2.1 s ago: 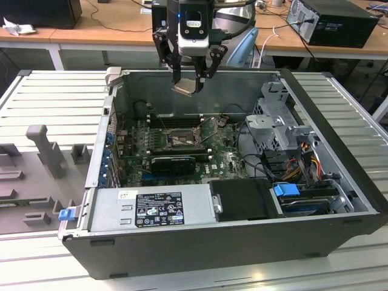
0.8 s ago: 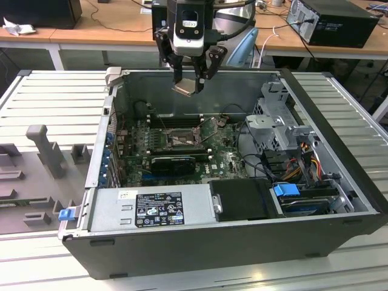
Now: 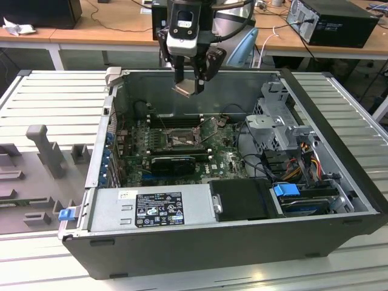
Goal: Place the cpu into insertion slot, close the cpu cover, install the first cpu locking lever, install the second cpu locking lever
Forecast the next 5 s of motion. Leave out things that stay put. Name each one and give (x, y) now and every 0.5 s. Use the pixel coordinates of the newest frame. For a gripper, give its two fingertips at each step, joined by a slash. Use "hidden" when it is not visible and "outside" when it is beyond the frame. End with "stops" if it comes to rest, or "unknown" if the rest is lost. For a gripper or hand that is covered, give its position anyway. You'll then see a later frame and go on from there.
silver CPU chip: (186, 88) (186, 89) (186, 90) (186, 91) (186, 92) (186, 94) (186, 96) (186, 97) (186, 98) (186, 100) (186, 101)
gripper: (197, 93)/(181, 84) (197, 94)/(181, 85) (197, 96)/(181, 87) (197, 97)/(182, 88) (197, 98)/(182, 89) (197, 100)/(182, 91) (196, 101)/(182, 91) (196, 102)/(182, 92) (196, 103)/(184, 93) (195, 106)/(186, 94) (195, 108)/(186, 96)

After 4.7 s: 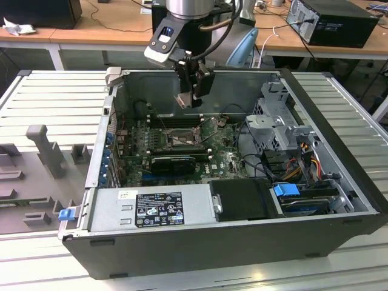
silver CPU chip: (186, 100) (186, 102) (186, 105) (186, 107) (186, 108) (186, 109) (186, 111) (186, 112) (186, 112) (186, 114) (186, 116)
gripper: (195, 106)/(186, 95) (195, 108)/(186, 96) (194, 112)/(186, 100) (194, 114)/(187, 102) (193, 116)/(187, 103) (193, 117)/(187, 104) (193, 118)/(187, 106) (193, 119)/(187, 106) (193, 120)/(187, 107) (193, 121)/(187, 108) (192, 123)/(188, 110)

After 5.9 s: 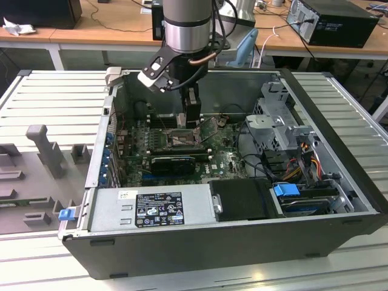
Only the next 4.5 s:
silver CPU chip: (186, 120) (186, 122) (185, 125) (184, 129) (183, 130) (182, 132) (182, 134) stops
gripper: (190, 128)/(188, 115) (190, 129)/(188, 116) (189, 133)/(188, 120) (186, 137)/(185, 124) (185, 137)/(183, 125) (183, 141)/(182, 129) (183, 143)/(182, 131) stops

